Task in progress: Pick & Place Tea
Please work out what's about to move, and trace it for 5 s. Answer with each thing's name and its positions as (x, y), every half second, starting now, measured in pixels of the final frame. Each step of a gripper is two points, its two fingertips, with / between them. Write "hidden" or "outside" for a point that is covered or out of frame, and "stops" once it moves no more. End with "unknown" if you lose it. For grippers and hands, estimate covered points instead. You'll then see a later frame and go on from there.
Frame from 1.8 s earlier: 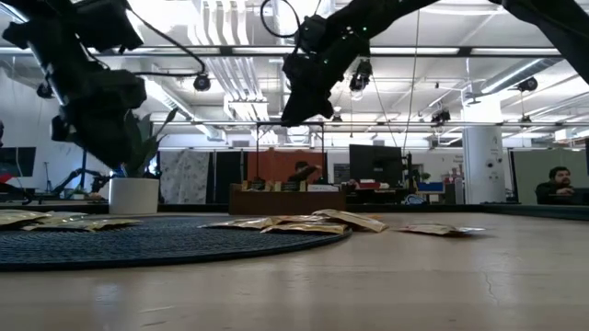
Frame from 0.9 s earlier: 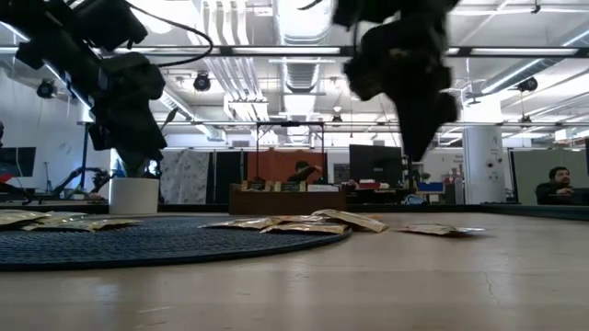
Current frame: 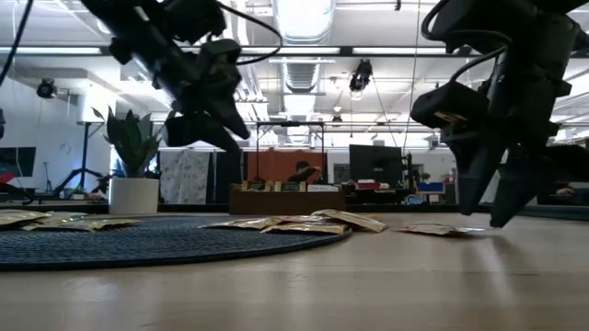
orange and gold tea packet: (438, 230) (438, 230) (438, 230) (433, 229) (433, 228) (426, 221) (418, 215) (424, 188) (434, 192) (434, 214) (425, 233)
orange and gold tea packet: (351, 220) (351, 220) (351, 220) (351, 220) (354, 221) (348, 220) (326, 215) stops
robot's left gripper: (239, 151)/(247, 138) (295, 158)/(304, 146) (355, 190)/(366, 180) (382, 219)/(395, 212) (386, 220)/(399, 213) (385, 221)/(398, 214) (365, 167)/(376, 160) (344, 135)/(354, 128) (348, 129)/(358, 120) (346, 146)/(357, 136) (368, 141)/(374, 127)
robot's right gripper: (470, 216)/(497, 226) (472, 220)/(503, 235) (463, 219)/(494, 235) (457, 220)/(488, 238) (433, 215)/(454, 228) (432, 213)/(440, 219) (431, 208)/(431, 208) (412, 139)/(412, 139) (456, 182)/(456, 182) (416, 171)/(419, 181) (455, 169)/(474, 184)

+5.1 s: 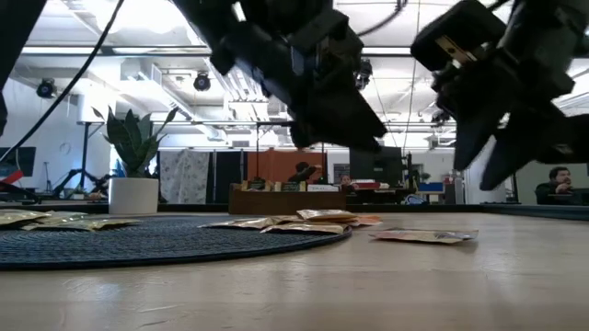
orange and gold tea packet: (423, 236) (423, 236) (418, 236) (395, 231) (390, 220) (370, 196) (325, 152) (270, 135) (250, 109) (243, 97) (243, 99)
robot's left gripper: (375, 148)/(381, 134) (379, 214)/(385, 201) (378, 217)/(383, 204) (375, 218)/(381, 205) (372, 212)/(378, 199) (295, 119)/(300, 111) (203, 106)/(212, 98) (204, 93)/(208, 79) (220, 80)/(220, 62) (227, 99)/(226, 82) (235, 100)/(235, 90)
robot's right gripper: (463, 172)/(485, 188) (466, 229)/(508, 250) (426, 223)/(458, 242) (398, 219)/(414, 228) (393, 213)/(393, 213) (383, 159)/(383, 159) (328, 121)/(328, 121) (262, 104)/(262, 104) (249, 76)/(249, 76) (248, 73)/(248, 73) (244, 72)/(244, 72)

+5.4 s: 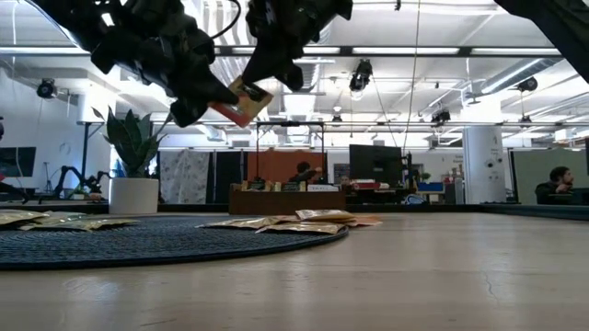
orange and gold tea packet: (241, 101) (232, 118) (221, 93) (226, 78) (225, 80) (238, 117) (251, 154) (253, 167) (254, 179) (255, 186) (256, 189)
robot's left gripper: (237, 104)/(237, 103) (228, 122)/(228, 122) (219, 94)/(219, 94) (224, 79)/(224, 79) (224, 87)/(225, 84) (209, 120)/(215, 109) stops
robot's right gripper: (245, 77)/(246, 78) (245, 76)/(251, 87) (247, 74)/(253, 87) (241, 68)/(244, 78) (242, 74)/(242, 74) (252, 91)/(252, 91) (260, 145)/(260, 145) (261, 166)/(261, 166) (264, 179)/(264, 179) (262, 177)/(263, 176) (256, 142)/(260, 144)

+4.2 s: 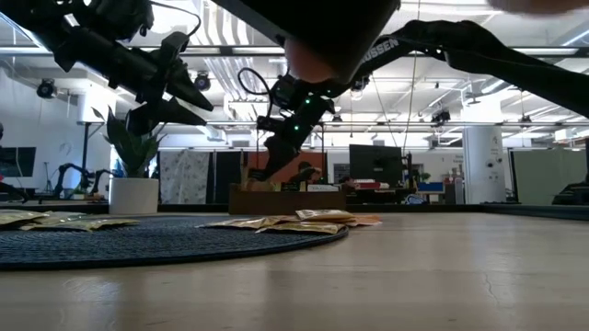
orange and gold tea packet: (325, 215) (325, 215) (325, 215) (325, 215) (325, 215) (325, 215) (325, 215) (325, 215) (325, 215) (307, 211) (309, 206)
robot's left gripper: (205, 123)/(212, 110) (205, 123)/(212, 110) (183, 146)/(191, 133) (161, 159)/(168, 149) (164, 157)/(168, 148) (185, 140)/(189, 129) (210, 144)/(218, 129) (267, 157)/(276, 142) (289, 201)/(300, 187) (292, 218)/(304, 206) (297, 211)/(309, 198)
robot's right gripper: (262, 177)/(263, 177) (260, 167)/(263, 167) (256, 140)/(259, 144) (279, 143)/(281, 148) (291, 120)/(294, 121) (387, 145)/(391, 147) (386, 150)/(389, 155) (360, 186)/(369, 201) (337, 198)/(349, 215) (322, 194)/(330, 209) (314, 191)/(316, 195)

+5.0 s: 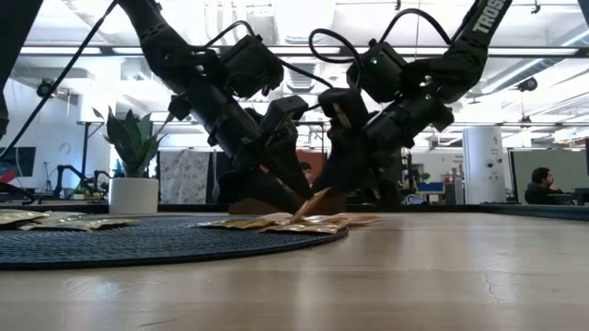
orange and gold tea packet: (309, 206) (318, 141) (326, 76) hidden hidden hidden hidden hidden hidden (279, 9) (272, 44)
robot's left gripper: (297, 211)/(309, 198) (300, 175)/(310, 159) (262, 95)/(270, 81) outside outside outside outside outside outside (285, 8)/(285, 8) (256, 50)/(256, 50)
robot's right gripper: (314, 191)/(316, 195) (314, 193)/(314, 193) (312, 94)/(312, 94) outside outside outside outside outside outside outside (340, 97)/(346, 121)

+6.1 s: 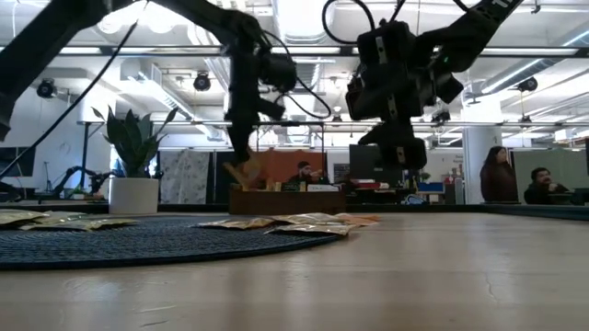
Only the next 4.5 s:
orange and gold tea packet: (247, 170) (261, 131) (276, 91) (284, 81) (286, 89) (279, 100) (269, 106) (265, 108) (262, 110) (259, 111)
robot's left gripper: (239, 160)/(239, 160) (256, 73)/(256, 73) (269, 70)/(269, 70) (271, 81)/(271, 81) (276, 81)/(276, 81) (272, 90)/(272, 89) (265, 97)/(265, 97) (257, 100)/(257, 100) (270, 87)/(270, 86) (264, 104)/(264, 104)
robot's right gripper: (354, 112)/(360, 138) (309, 62)/(313, 77) (284, 49)/(285, 52) (286, 57)/(287, 58) (287, 74)/(289, 76) (285, 83)/(287, 84) (285, 94)/(287, 96) (287, 93)/(289, 94) (290, 99)/(291, 101) (298, 104)/(299, 106)

